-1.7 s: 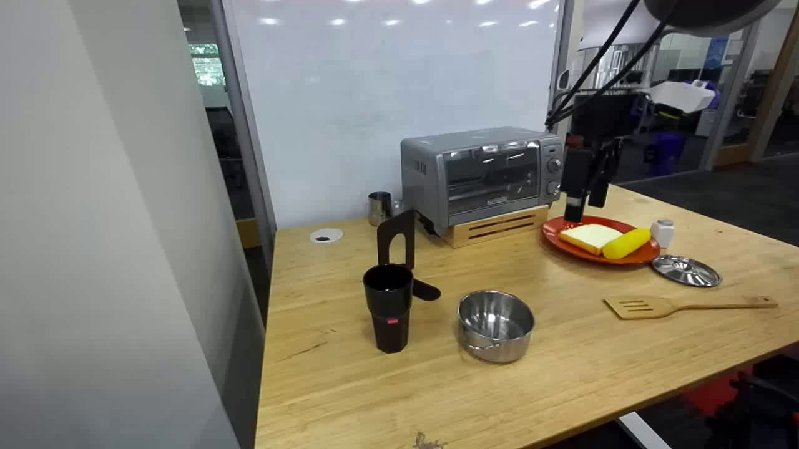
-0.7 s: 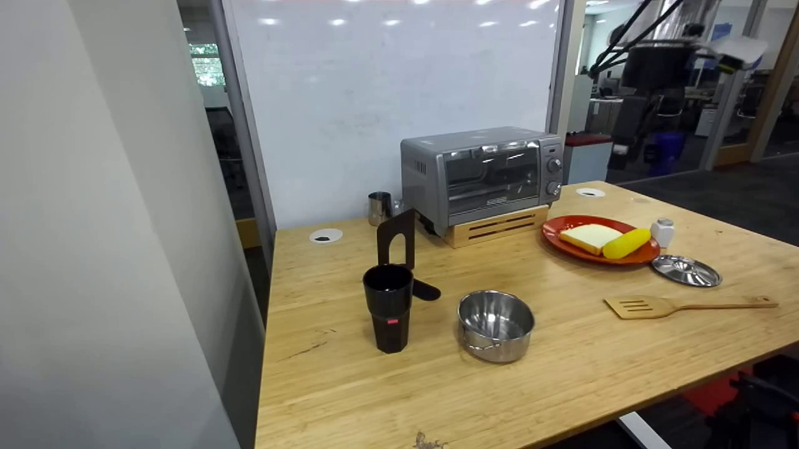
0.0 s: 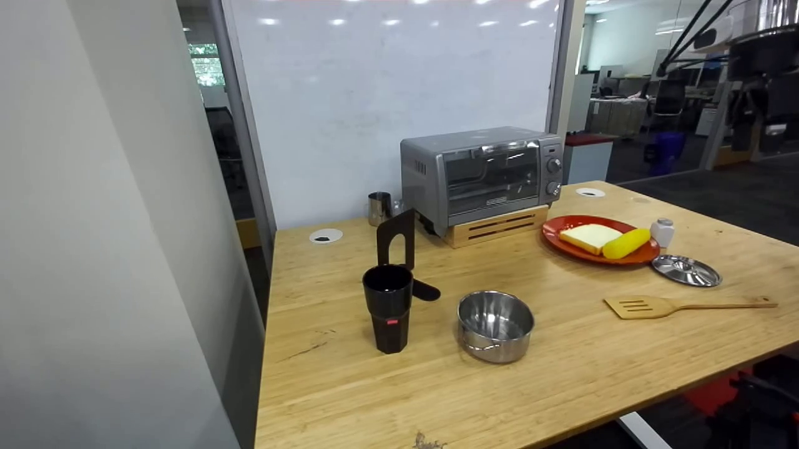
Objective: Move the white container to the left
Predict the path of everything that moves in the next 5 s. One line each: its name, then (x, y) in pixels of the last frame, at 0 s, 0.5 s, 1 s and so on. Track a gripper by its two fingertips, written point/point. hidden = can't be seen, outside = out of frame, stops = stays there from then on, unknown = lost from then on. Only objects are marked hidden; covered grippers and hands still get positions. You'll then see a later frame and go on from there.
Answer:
gripper: (740, 150)/(769, 151) (723, 152)/(749, 153) (723, 153)/(748, 155) (712, 167)/(741, 169) (683, 169)/(709, 176) (663, 177)/(679, 190) (662, 180)/(677, 192) (660, 194)/(677, 205) (655, 209)/(678, 219) (654, 217)/(678, 229) (656, 224)/(676, 234)

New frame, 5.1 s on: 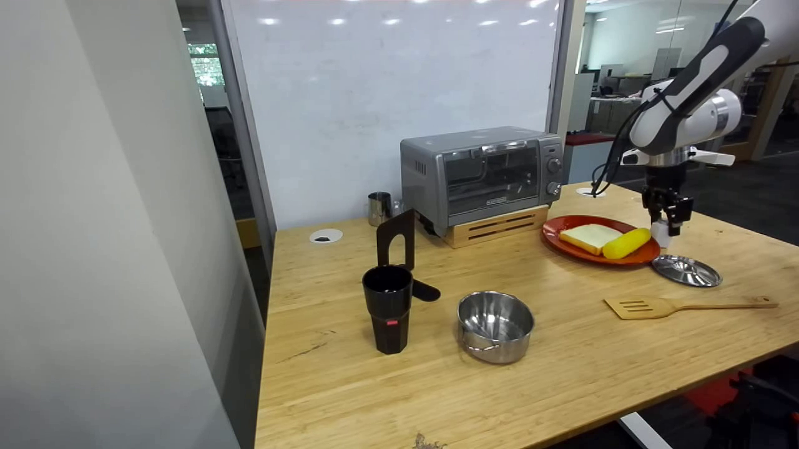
white salt shaker: (662, 233) (660, 222) (645, 182) (572, 178) (526, 216) (516, 237) (506, 259) (519, 272) (533, 278) stops
gripper: (657, 225)/(675, 234) (662, 219)/(673, 225) (650, 180)/(659, 185) (577, 178)/(578, 181) (535, 215)/(531, 219) (523, 245)/(518, 252) (513, 261)/(509, 269) (513, 257)/(507, 269) (512, 248)/(504, 268) (531, 229)/(527, 251) (588, 208)/(588, 231)

